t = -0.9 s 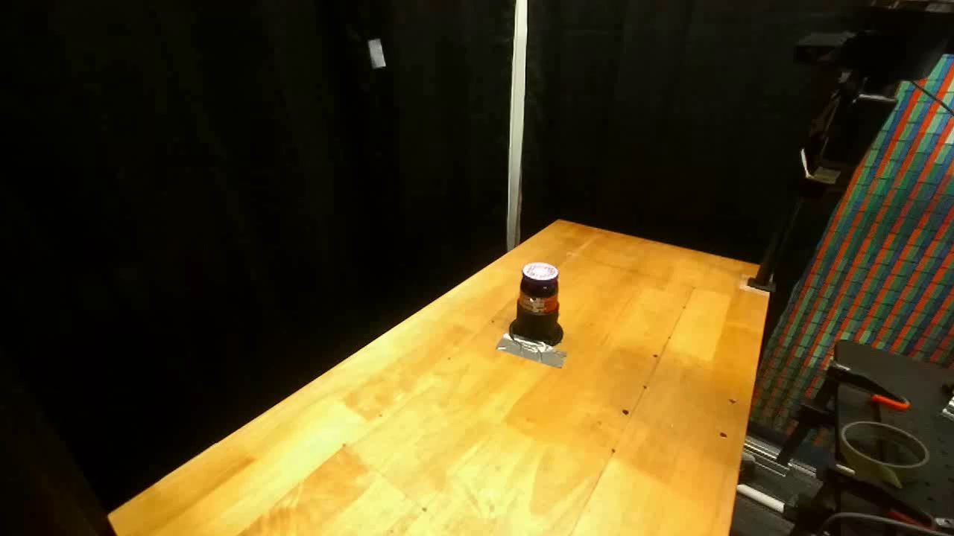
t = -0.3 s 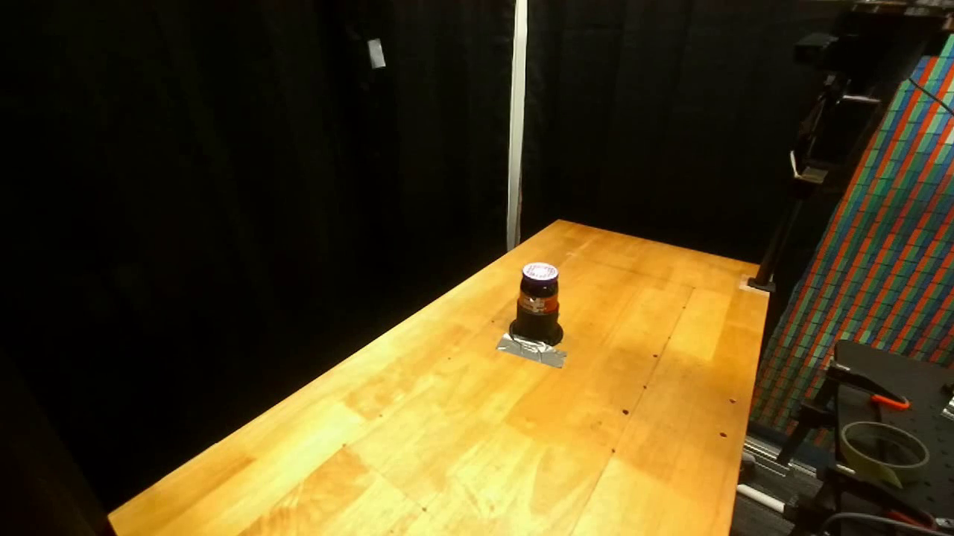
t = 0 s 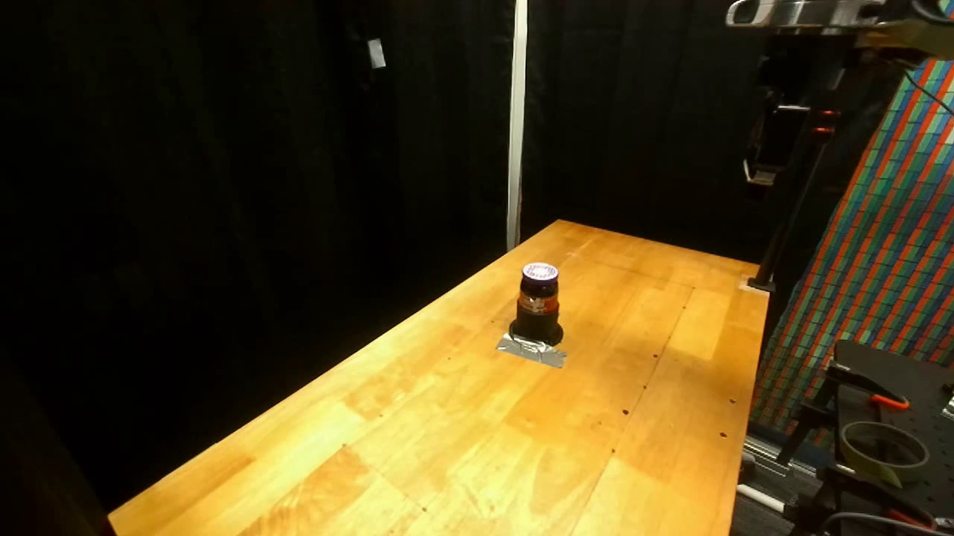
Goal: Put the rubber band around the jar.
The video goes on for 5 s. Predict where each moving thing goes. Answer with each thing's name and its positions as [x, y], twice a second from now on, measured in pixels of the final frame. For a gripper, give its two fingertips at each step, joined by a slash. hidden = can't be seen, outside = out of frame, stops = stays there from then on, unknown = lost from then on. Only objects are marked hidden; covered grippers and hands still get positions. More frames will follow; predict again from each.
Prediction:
thin tan rubber band: [754, 174] [645, 201] [577, 226] [531, 250] [529, 271] [533, 275] [544, 280] [548, 286] [552, 287] [559, 283] [560, 282]
gripper: [750, 177]/[753, 198] [650, 204]/[641, 218] [571, 233]/[553, 247] [539, 252]/[520, 267] [540, 271]/[521, 287] [551, 281]/[533, 298] [567, 282]/[550, 300] [576, 286]/[560, 306] [574, 295]/[567, 309] [596, 298]/[594, 302] [595, 298]/[594, 302]

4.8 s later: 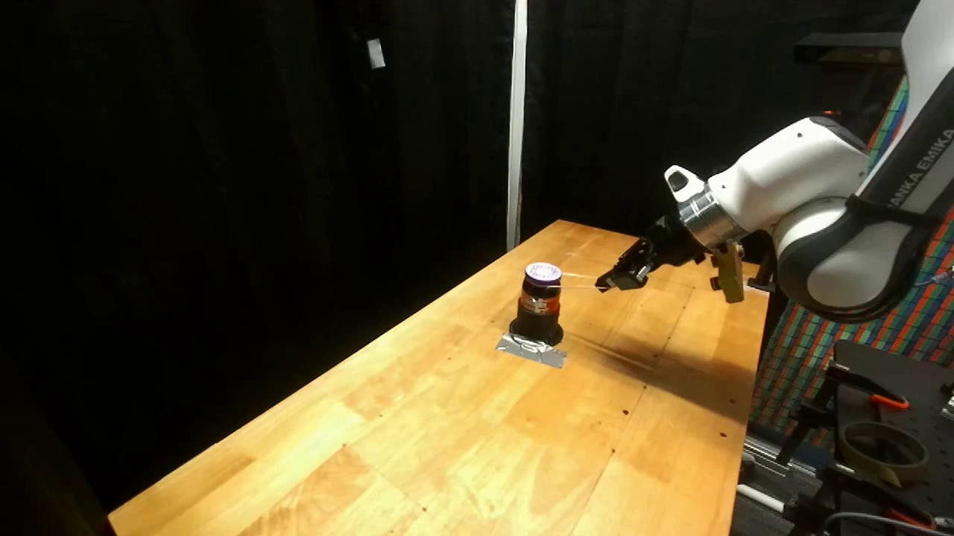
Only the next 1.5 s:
thin tan rubber band: [563, 281] [555, 283] [546, 285] [540, 286]
gripper: [599, 285]/[598, 290] [588, 308]/[586, 313] [568, 278]/[565, 282] [575, 267]/[566, 282]

